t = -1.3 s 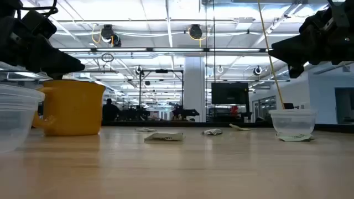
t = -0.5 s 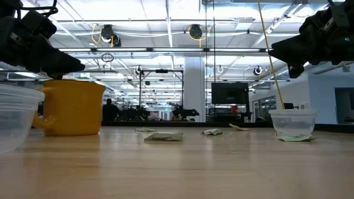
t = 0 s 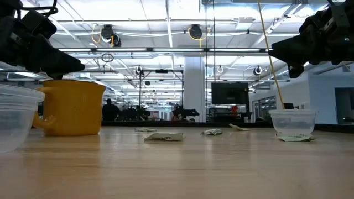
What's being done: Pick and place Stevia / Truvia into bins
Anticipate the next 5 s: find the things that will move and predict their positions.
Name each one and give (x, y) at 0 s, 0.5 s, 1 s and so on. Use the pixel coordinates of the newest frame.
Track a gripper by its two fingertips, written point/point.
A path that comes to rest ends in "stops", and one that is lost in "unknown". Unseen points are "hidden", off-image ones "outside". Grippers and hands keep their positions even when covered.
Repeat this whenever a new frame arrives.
robot's left gripper: (83, 67)/(79, 63) (83, 67)/(78, 63) (83, 67)/(78, 63) (83, 67)/(79, 63) (84, 66)/(81, 60) (87, 66)/(85, 60) (94, 45)/(94, 39) (108, 38)/(110, 35) (124, 42)/(128, 40) (126, 38)/(129, 37) (126, 39)/(129, 37)
robot's right gripper: (275, 53)/(272, 58) (275, 53)/(272, 58) (275, 53)/(272, 58) (275, 53)/(272, 58) (275, 53)/(272, 58) (274, 50)/(272, 55) (266, 63)/(266, 66) (251, 39)/(251, 42) (235, 94)/(236, 94) (237, 118)/(237, 117) (240, 125)/(241, 123)

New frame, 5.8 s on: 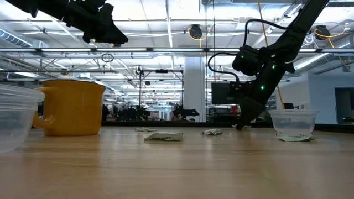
green sweetener packet: (240, 127) (253, 101) (293, 109) (292, 123) (288, 127) stops
green sweetener packet: (145, 130) (145, 130) (145, 130) (145, 130) (145, 130) (145, 130) (145, 130) (145, 130) (145, 130) (145, 129) (147, 115)
robot's left gripper: (126, 40)/(129, 39) (123, 46)/(127, 45) (121, 52)/(124, 50) (121, 52)/(124, 50) (121, 52)/(124, 50) (130, 46)/(133, 41) (144, 78)/(146, 77) (145, 121)/(147, 120) (143, 124)/(145, 124) (141, 132)/(143, 132) (146, 132)/(146, 132)
robot's right gripper: (241, 124)/(241, 124) (260, 93)/(260, 93) (299, 110)/(299, 110) (298, 122)/(299, 122) (283, 110)/(283, 110) (234, 67)/(235, 68) (228, 62)/(229, 63) (226, 63)/(228, 63) (229, 67)/(231, 68) (231, 72)/(233, 73) (231, 72)/(233, 73)

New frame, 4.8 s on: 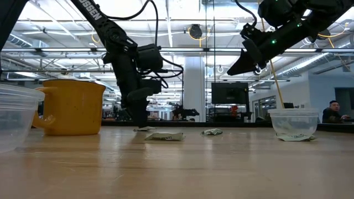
green sweetener packet: (144, 129) (150, 98) (85, 57) hidden hidden (8, 137) stops
robot's left gripper: (143, 132)/(144, 132) (157, 119)/(157, 119) (89, 62)/(89, 62) (0, 100)/outside outside (27, 82)/(22, 72) outside outside outside outside outside
robot's right gripper: (231, 72)/(233, 73) (231, 72)/(233, 73) (233, 74)/(235, 75) (233, 74)/(235, 75) (233, 74)/(235, 75) (229, 68)/(231, 69) (223, 54)/(225, 55) (220, 41)/(222, 42) stops

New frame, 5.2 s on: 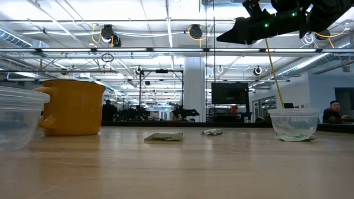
robot's right gripper: (220, 39)/(222, 40) (220, 41)/(222, 41) (220, 41)/(222, 41) (220, 41)/(222, 41) (220, 41)/(222, 42) (221, 42)/(223, 42) (221, 42)/(223, 42) (221, 42)/(223, 42) (221, 45)/(223, 45) (222, 49)/(224, 49) (223, 54)/(225, 54)

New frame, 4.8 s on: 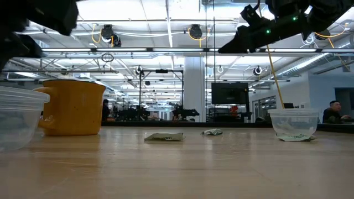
green sweetener packet: (212, 132) (212, 132) (212, 132) (212, 132) (212, 132) (204, 132) (202, 132) (200, 132) (199, 125) (223, 98) (289, 93)
robot's left gripper: outside outside (79, 25)/(75, 23) outside outside outside stops
robot's right gripper: (222, 51)/(224, 51) (223, 55)/(225, 55) (225, 53)/(223, 55) (216, 81)/(212, 82) (223, 115)/(217, 114) (218, 129)/(213, 126) (208, 121)/(205, 119) (209, 136)/(205, 133) (207, 128)/(206, 127) (229, 91)/(229, 91) (292, 85)/(292, 85)

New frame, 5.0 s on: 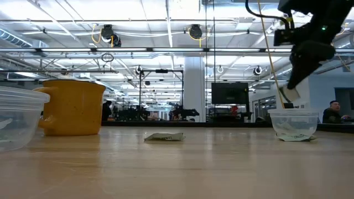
green sweetener packet: (289, 93) (298, 116) (302, 125) stops
green sweetener packet: (164, 137) (164, 137) (164, 137) (164, 137) (161, 136) (156, 136) (150, 136) (148, 136) (150, 136) (153, 136) (105, 22)
robot's left gripper: outside outside (105, 3)/(106, 2) (140, 33)/(139, 32) (167, 89)/(167, 84) (183, 128)/(183, 129) (172, 144)/(171, 147) (166, 96)/(165, 95) (153, 141)/(149, 146) (151, 141)/(151, 141) (106, 19)/(106, 19)
robot's right gripper: (292, 85)/(292, 85) (299, 97)/(298, 97) (291, 94)/(289, 94) (242, 51)/(240, 52) (238, 47)/(236, 47) (239, 49)/(237, 49) (240, 51)/(238, 52) stops

